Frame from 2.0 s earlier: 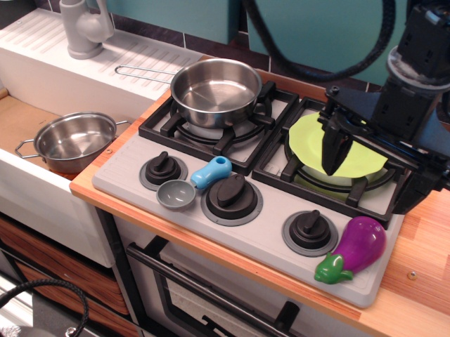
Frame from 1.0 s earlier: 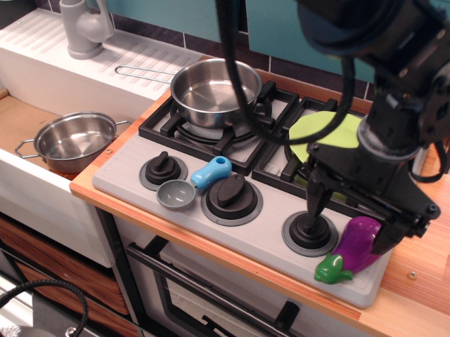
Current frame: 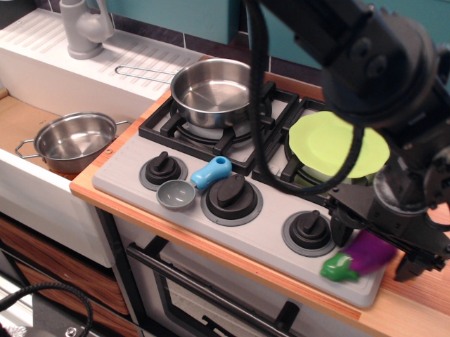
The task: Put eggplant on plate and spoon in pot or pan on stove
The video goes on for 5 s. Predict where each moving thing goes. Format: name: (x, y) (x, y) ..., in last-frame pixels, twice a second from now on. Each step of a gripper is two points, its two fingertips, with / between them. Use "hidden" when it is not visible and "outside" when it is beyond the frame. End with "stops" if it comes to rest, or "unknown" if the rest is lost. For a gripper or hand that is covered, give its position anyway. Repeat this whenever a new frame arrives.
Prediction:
purple toy eggplant: (362, 254) (360, 256) (358, 258) (361, 252) (373, 234) (358, 167) (336, 134) (319, 132) stops
black robot gripper: (339, 244)/(399, 279) (338, 246)/(393, 277) (337, 247)/(387, 275) (337, 244)/(390, 272) (348, 227)/(402, 258) (337, 162)/(385, 189) (320, 127)/(363, 152) (305, 122)/(349, 147) (306, 127)/(355, 152) (310, 117)/(361, 145) (309, 114)/(361, 143)

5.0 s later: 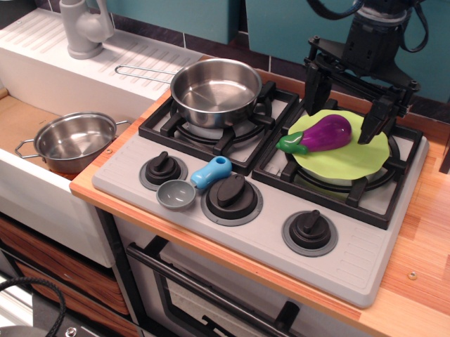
gray spoon with blue handle: (193, 183) (193, 183) (193, 183) (193, 183) (193, 183) (193, 183) (193, 183) (189, 184) (185, 185) (194, 151) (198, 103)
black robot gripper: (309, 114)/(361, 143) (285, 108)/(336, 137) (233, 97)/(277, 131) (192, 119)/(231, 155) (184, 142)/(224, 177) (176, 151)/(216, 187) (177, 154)/(216, 190) (181, 164)/(210, 190) (185, 173)/(204, 189) (195, 141)/(216, 156) (199, 95)/(222, 110)

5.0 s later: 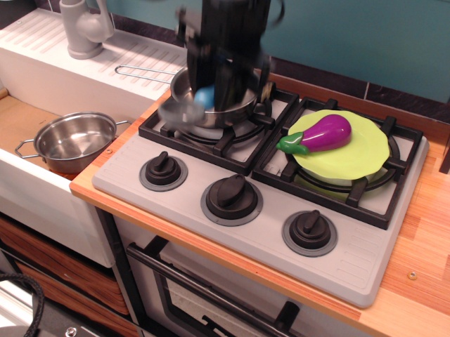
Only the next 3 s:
gray spoon with blue handle: (198, 103) (200, 71) (201, 67) (213, 91) stops
black robot gripper: (199, 95)/(222, 110) (201, 65)/(222, 80) (202, 59)/(221, 74) (205, 59)/(230, 77) (207, 62)/(244, 89) (227, 68)/(270, 97) (248, 74)/(297, 104)

